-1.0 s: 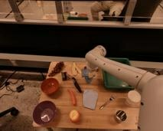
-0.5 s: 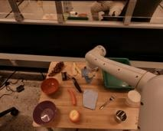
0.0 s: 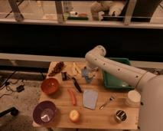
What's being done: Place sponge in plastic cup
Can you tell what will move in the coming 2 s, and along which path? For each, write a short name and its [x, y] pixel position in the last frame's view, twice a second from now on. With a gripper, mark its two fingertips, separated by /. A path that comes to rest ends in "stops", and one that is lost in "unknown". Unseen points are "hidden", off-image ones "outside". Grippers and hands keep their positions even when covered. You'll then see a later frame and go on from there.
robot's right gripper: [88, 74]/[87, 71] [88, 74]/[87, 71] [88, 75]/[87, 70] [90, 79]/[86, 66] [90, 79]/[86, 65]

